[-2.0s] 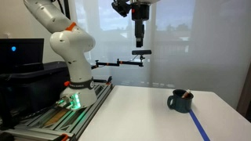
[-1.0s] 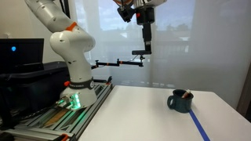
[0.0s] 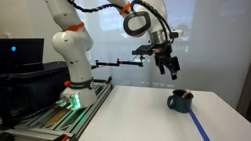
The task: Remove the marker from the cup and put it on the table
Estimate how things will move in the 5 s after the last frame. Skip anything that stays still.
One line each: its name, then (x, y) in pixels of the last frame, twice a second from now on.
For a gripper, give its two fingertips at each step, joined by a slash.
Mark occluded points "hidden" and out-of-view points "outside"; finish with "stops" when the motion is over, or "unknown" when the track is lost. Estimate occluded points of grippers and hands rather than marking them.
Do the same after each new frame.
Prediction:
gripper: (174, 80)/(163, 75) (177, 83)/(165, 77) (183, 83)/(170, 78) (184, 84)/(171, 79) (189, 87)/(177, 80) (192, 91)/(181, 84) (193, 92)/(183, 85) (192, 93)/(184, 88) (191, 93)/(184, 88) (189, 94)/(185, 91) (189, 96)/(185, 93)

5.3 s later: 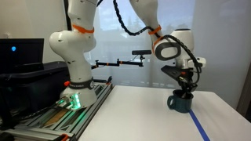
brown Expo marker: (182, 99) (184, 98) (192, 90) (195, 94) (182, 106) (181, 114) (182, 122) (183, 123) stops
gripper: (188, 96)/(185, 94) (191, 94)/(188, 92) (202, 82)/(198, 81) (202, 92)/(199, 90) (189, 106)/(187, 103) (188, 120)/(187, 116) (190, 126)/(189, 122) (201, 129)/(194, 117) (204, 116)/(194, 102) (196, 98)/(189, 86) (195, 95)/(188, 84)

